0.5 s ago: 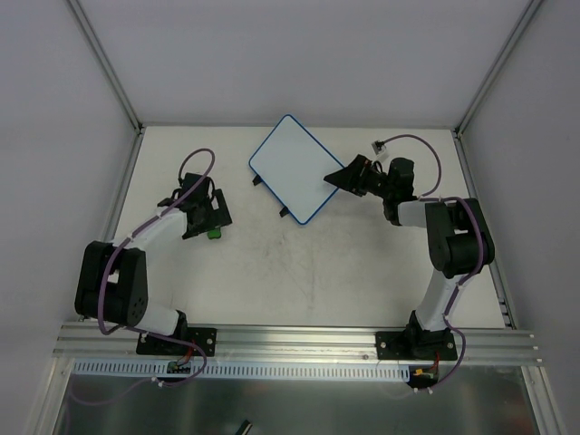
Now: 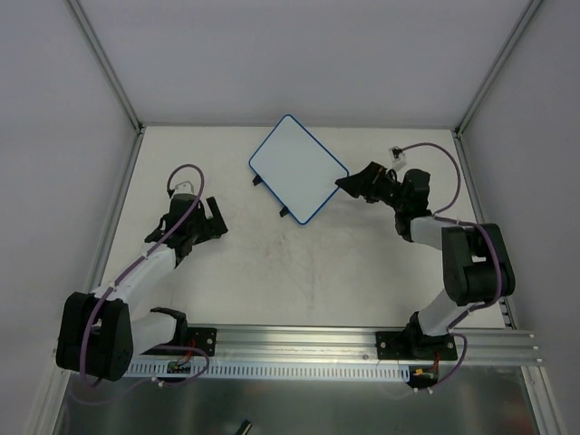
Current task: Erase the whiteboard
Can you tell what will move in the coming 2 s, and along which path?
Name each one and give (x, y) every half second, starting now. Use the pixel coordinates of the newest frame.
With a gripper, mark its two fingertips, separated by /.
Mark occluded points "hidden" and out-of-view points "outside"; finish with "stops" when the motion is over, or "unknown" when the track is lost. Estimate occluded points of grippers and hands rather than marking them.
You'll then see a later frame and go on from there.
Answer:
left gripper: (227, 229)/(226, 232) (223, 230)/(221, 233) (220, 226)/(218, 228) (217, 242)/(215, 245) (218, 244)/(217, 247)
right gripper: (335, 181)/(337, 184) (370, 210)/(374, 212) (382, 227)/(386, 228) (384, 240)/(389, 242) (385, 244)/(390, 246)

